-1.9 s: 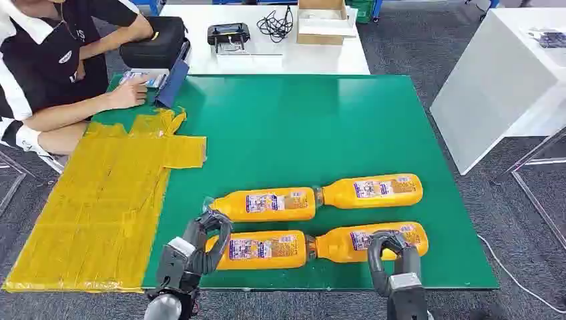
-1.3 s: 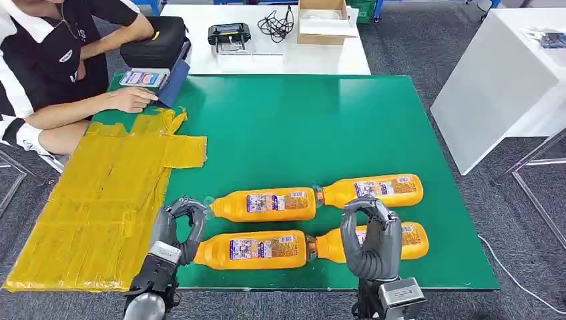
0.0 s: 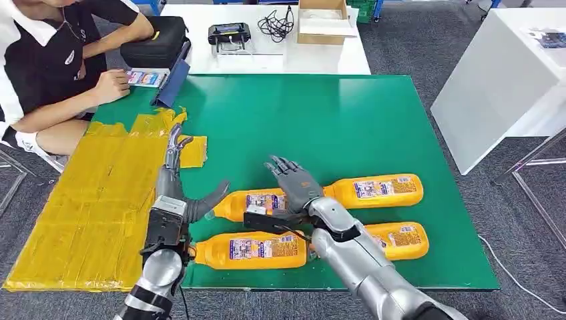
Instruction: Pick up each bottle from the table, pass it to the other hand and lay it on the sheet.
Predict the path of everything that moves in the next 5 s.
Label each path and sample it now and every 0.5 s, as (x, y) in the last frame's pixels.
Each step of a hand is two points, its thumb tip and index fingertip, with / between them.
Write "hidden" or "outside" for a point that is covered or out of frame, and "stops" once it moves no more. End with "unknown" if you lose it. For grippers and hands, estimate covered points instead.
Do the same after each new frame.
orange detergent bottle: (263, 205) (263, 204) (262, 201) (260, 194) (276, 176) (324, 153) (270, 171) (223, 184) (218, 186) (221, 186) (176, 173)
left robot hand: (227, 182)/(192, 138) (240, 181)/(206, 137) (242, 181)/(209, 136) (245, 181)/(211, 136) (246, 185)/(209, 139) (245, 202)/(204, 147) (253, 207)/(227, 145) (256, 209)/(241, 142) (247, 202)/(239, 150) (258, 204)/(247, 162) (202, 188)/(195, 150)
right robot hand: (269, 212)/(265, 164) (271, 218)/(269, 180) (279, 216)/(278, 180) (287, 213)/(283, 176) (304, 205)/(304, 165) (341, 200)/(359, 157) (297, 213)/(308, 166) (256, 221)/(264, 172) (249, 221)/(256, 175) (246, 230)/(261, 171) (237, 250)/(236, 191)

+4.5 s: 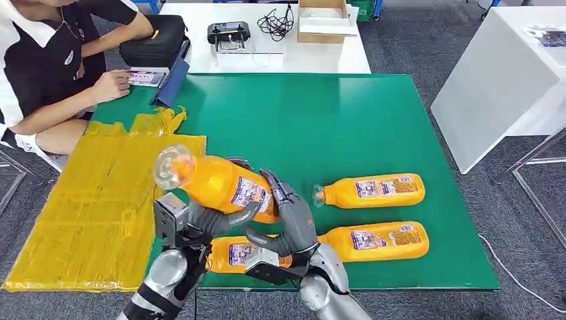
orange detergent bottle: (221, 186) (176, 173) (131, 160) (137, 167) (152, 177) (152, 183) (153, 181) (154, 181) (154, 181) (154, 181) (169, 110)
orange detergent bottle: (249, 254) (249, 254) (249, 254) (249, 254) (249, 254) (249, 246) (249, 239) (256, 220) (276, 208) (340, 171) (298, 164)
orange detergent bottle: (371, 242) (371, 242) (371, 242) (371, 242) (371, 242) (372, 241) (372, 241) (377, 240) (383, 241) stops
left robot hand: (258, 204)/(247, 162) (202, 188)/(195, 150) (146, 172)/(143, 138) (144, 175)/(146, 146) (164, 181)/(162, 152) (200, 186)/(195, 148) (219, 195)/(199, 145) (232, 201)/(210, 146) (235, 203)/(213, 151) (227, 191)/(209, 156) (239, 195)/(235, 167)
right robot hand: (246, 230)/(261, 171) (237, 250)/(236, 191) (227, 270)/(211, 212) (235, 273)/(212, 219) (248, 269)/(226, 217) (259, 264)/(245, 213) (266, 263)/(251, 215) (272, 244)/(263, 205) (287, 232)/(288, 195) (333, 200)/(366, 167) (301, 197)/(329, 160)
human hand: (123, 72)/(133, 75) (122, 72)/(131, 75) (121, 71)/(129, 74) (122, 72)/(135, 74) (124, 73)/(139, 73) (124, 73)/(134, 78) (127, 76)/(140, 80) (131, 74)/(146, 78) (129, 85)/(141, 92) (130, 139)/(124, 157) (152, 106)/(171, 129)

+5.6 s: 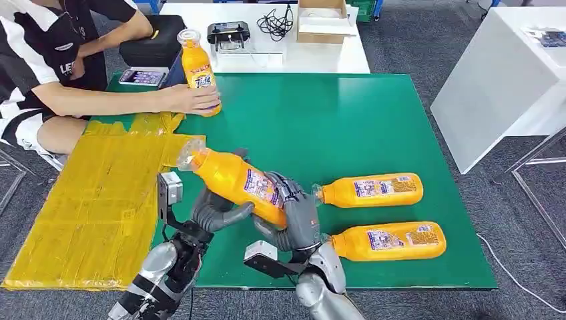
orange detergent bottle: (238, 184) (228, 185) (213, 172) (187, 157) (167, 159) (163, 168) (160, 177) (164, 183) stops
left robot hand: (253, 205)/(245, 152) (248, 199)/(241, 156) (240, 184)/(224, 145) (202, 176)/(201, 133) (180, 177)/(186, 138) (182, 181)/(182, 145) (184, 184)/(180, 149) (208, 188)/(199, 142) (215, 183)/(194, 133) (227, 179)/(204, 126) (239, 174)/(215, 120)
right robot hand: (255, 218)/(266, 174) (246, 221)/(257, 175) (250, 231)/(271, 176) (280, 225)/(321, 168) (301, 217)/(350, 162) (304, 217)/(347, 161) (309, 217)/(345, 161) (338, 211)/(359, 158) (368, 204)/(379, 152) (365, 207)/(370, 160) (363, 210)/(360, 167)
human hand: (192, 86)/(218, 89) (145, 75)/(163, 79) (124, 73)/(137, 77) (123, 74)/(134, 77) (123, 73)/(133, 75) stops

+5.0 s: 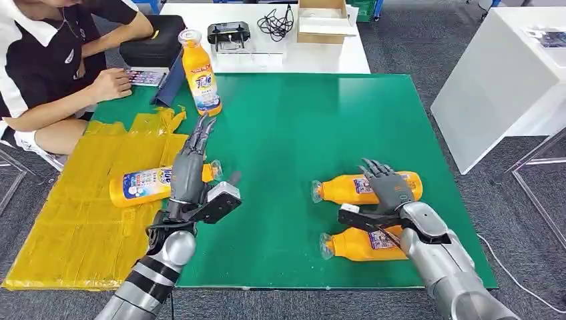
orange detergent bottle: (164, 184) (164, 184) (164, 184) (164, 184) (162, 186) (144, 133) (163, 94) (183, 92) stops
orange detergent bottle: (370, 188) (372, 188) (378, 175) (359, 156) (339, 151) (305, 156) (268, 161) (247, 167) (243, 168) (232, 164) (174, 157)
left robot hand: (239, 174)/(215, 120) (242, 174)/(219, 120) (247, 176)/(224, 123) (256, 193)/(238, 147) (259, 198)/(245, 152) (262, 200)/(251, 150) (268, 203)/(252, 151) (270, 200)/(250, 148) (268, 195)/(255, 143) (251, 186)/(226, 143) (194, 175)/(195, 133)
right robot hand: (363, 210)/(360, 167) (374, 206)/(372, 166) (382, 195)/(382, 158) (366, 180)/(379, 140) (334, 177)/(363, 145) (294, 184)/(330, 155) (263, 192)/(293, 159) (248, 201)/(273, 165) (246, 207)/(270, 169) (277, 196)/(309, 141) (308, 198)/(335, 137)
human hand: (121, 71)/(130, 75) (121, 71)/(130, 77) (121, 71)/(129, 77) (121, 71)/(130, 76) (145, 141)/(142, 152) (146, 136)/(156, 150) (160, 105)/(185, 121) (153, 86)/(161, 107) (125, 67)/(133, 78) (119, 66)/(128, 74) (118, 66)/(127, 74)

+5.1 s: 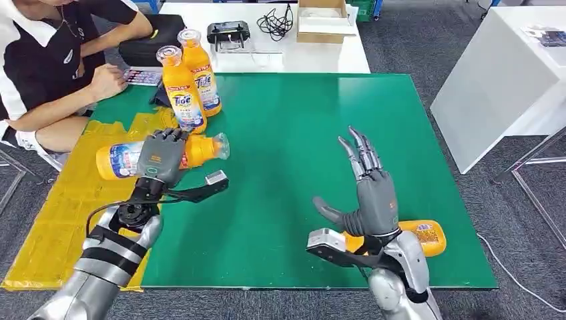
orange detergent bottle: (160, 156) (164, 167) (167, 178) (169, 188) (169, 188) (169, 188) (169, 188) (169, 188) (169, 188) (169, 188) (163, 182)
orange detergent bottle: (386, 241) (386, 241) (386, 241) (386, 241) (387, 236) (387, 224) (382, 216) (376, 201) (368, 174) (332, 166) (271, 180)
left robot hand: (181, 172)/(189, 130) (186, 180)/(188, 142) (190, 187)/(187, 154) (196, 194)/(189, 160) (210, 205)/(197, 163) (224, 213)/(202, 164) (231, 217)/(210, 167) (242, 222)/(223, 174) (257, 229)/(241, 182) (269, 231)/(258, 182) (274, 225)/(257, 176)
right robot hand: (314, 199)/(339, 138) (318, 224)/(329, 165) (322, 248)/(319, 192) (352, 273)/(348, 218) (374, 266)/(378, 215) (392, 250)/(406, 202) (397, 239)/(403, 200) (392, 225)/(404, 190) (379, 202)/(405, 169) (333, 196)/(357, 162) (284, 212)/(298, 172)
human hand: (118, 66)/(126, 74) (120, 69)/(130, 74) (122, 71)/(133, 74) (122, 71)/(132, 75) (122, 71)/(132, 75) (123, 71)/(134, 74) (123, 71)/(133, 75) (122, 71)/(132, 75) (115, 57)/(125, 60) (99, 32)/(106, 37) (139, 131)/(142, 150)

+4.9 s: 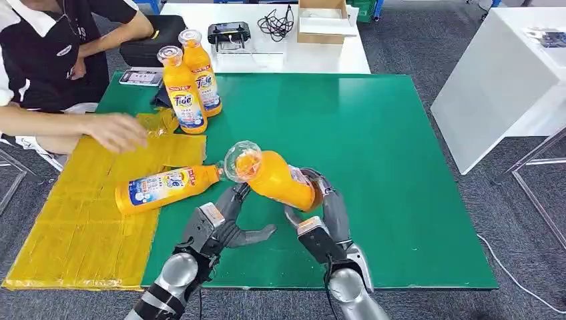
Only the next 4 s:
orange detergent bottle: (169, 188) (143, 147) (132, 86) stops
orange detergent bottle: (275, 178) (258, 187) (255, 191) (248, 193) (212, 189) (175, 185) (147, 179) (150, 169) (150, 168)
left robot hand: (274, 227)/(256, 179) (273, 218)/(260, 163) (271, 211)/(261, 160) (266, 211)/(258, 165) (233, 205)/(227, 163) (200, 199)/(197, 161) (177, 193)/(175, 158) (195, 193)/(184, 151) (223, 215)/(200, 169)
right robot hand: (287, 209)/(302, 170) (275, 223)/(285, 179) (269, 224)/(281, 184) (271, 226)/(285, 185) (293, 220)/(320, 175) (315, 214)/(356, 165) (332, 210)/(383, 159) (332, 216)/(379, 166) (339, 239)/(384, 189)
human hand: (141, 126)/(147, 141) (132, 137)/(134, 167) (132, 97)/(150, 109) (117, 76)/(128, 80) (116, 74)/(126, 79) (114, 72)/(125, 78) stops

